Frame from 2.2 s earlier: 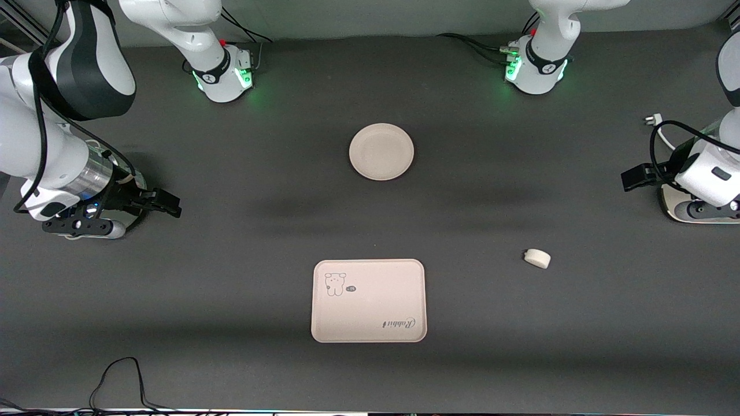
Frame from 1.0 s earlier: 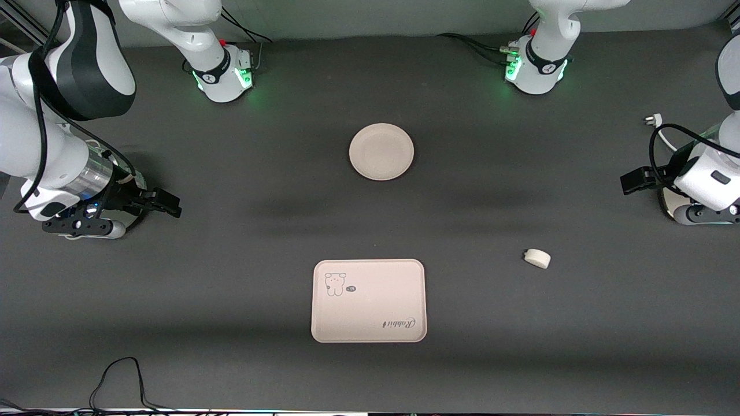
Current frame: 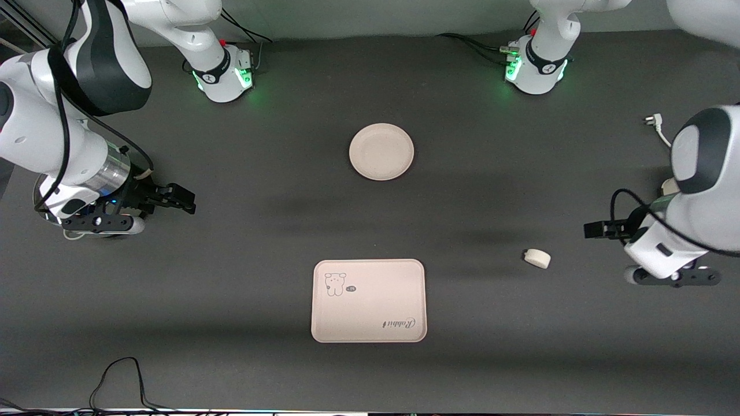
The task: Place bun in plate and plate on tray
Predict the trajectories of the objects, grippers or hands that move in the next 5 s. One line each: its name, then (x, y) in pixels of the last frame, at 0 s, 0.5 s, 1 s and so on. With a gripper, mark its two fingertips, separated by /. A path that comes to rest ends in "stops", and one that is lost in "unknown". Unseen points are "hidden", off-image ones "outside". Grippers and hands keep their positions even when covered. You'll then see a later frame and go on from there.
white bun: (536, 258) (536, 258) (536, 258) (538, 257) (543, 252) (548, 247) (552, 244) hidden hidden hidden hidden
robot's left gripper: (589, 234)/(634, 234) (551, 252)/(588, 252) (526, 260)/(559, 261) (519, 261)/(550, 265) (525, 262)/(541, 265) (537, 261)/(543, 262) (532, 228)/(537, 228) (445, 163)/(450, 163) (385, 134)/(390, 133) (379, 148)/(383, 147) (374, 154)/(389, 151)
robot's right gripper: (155, 210)/(194, 210) (233, 213)/(270, 212) (256, 212)/(291, 209) (262, 211)/(296, 208) (262, 211)/(296, 209) (262, 212)/(297, 210) (263, 212)/(297, 210) (263, 213)/(297, 210) (265, 214)/(299, 211) (284, 213)/(316, 208) (286, 212)/(318, 207)

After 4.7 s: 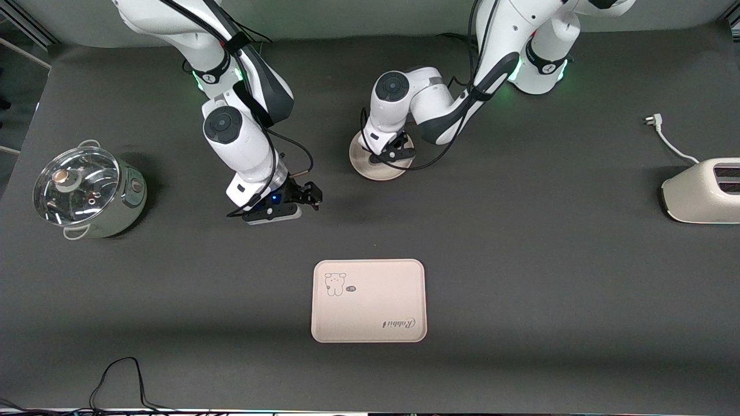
robot's left gripper: (378, 153)/(384, 152) (369, 154)/(393, 149) (366, 155)/(394, 149) (366, 155)/(394, 150) (375, 170)/(404, 163) (425, 204)/(461, 196) (523, 235)/(565, 227) (612, 219)/(659, 211) (650, 189)/(698, 176) (622, 195)/(664, 184) (610, 197)/(650, 187)
robot's right gripper: (284, 213)/(316, 208) (287, 212)/(319, 207) (287, 212)/(319, 207) (287, 212)/(319, 207) (289, 211)/(321, 206) (295, 209)/(326, 205) (295, 209)/(326, 205) (318, 199)/(348, 195) (324, 197)/(353, 193) (329, 191)/(358, 188) (333, 187)/(362, 184)

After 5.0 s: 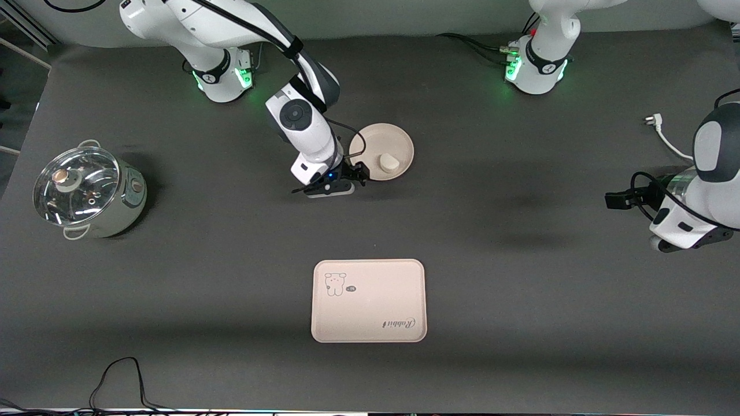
white bun: (388, 163) (389, 162) (390, 160) (391, 158) (391, 158) (389, 162) (391, 183) (402, 198) (401, 232) (389, 283) (381, 322)
round beige plate: (382, 151) (382, 151) (383, 149) (384, 148) (384, 148) (383, 151) (385, 169) (388, 188) (385, 223) (378, 268) (374, 303)
robot's right gripper: (334, 187)/(362, 184) (338, 181)/(366, 178) (341, 175)/(368, 172) (340, 166)/(368, 163) (342, 162)/(369, 159) (348, 165)/(361, 164) (352, 172)/(354, 172) (353, 182)/(355, 182) (347, 208)/(349, 208) (331, 264)/(332, 265) (339, 298)/(340, 298)

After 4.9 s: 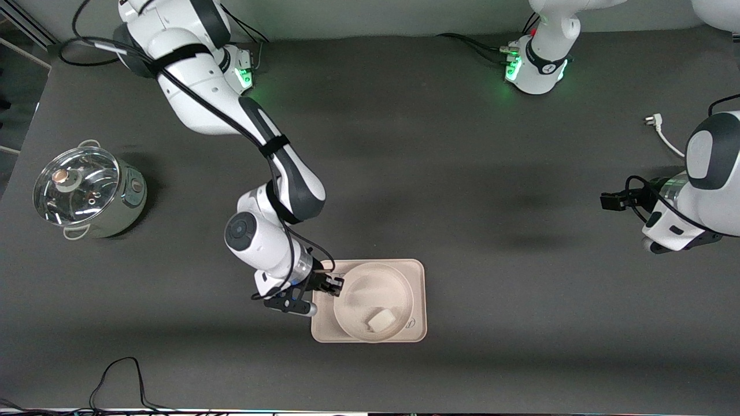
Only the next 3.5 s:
robot's left gripper: (605, 197)/(644, 187) (605, 197)/(644, 187) (605, 197)/(644, 187) (605, 197)/(644, 187) (605, 199)/(644, 189) (625, 190)/(669, 179) (643, 168)/(691, 157) (642, 168)/(689, 158)
robot's right gripper: (336, 293)/(338, 293) (340, 301)/(341, 301) (329, 302)/(347, 304) (281, 309)/(314, 311) (185, 265)/(223, 265) (125, 196)/(163, 198) (112, 174)/(151, 176) (113, 174)/(152, 176)

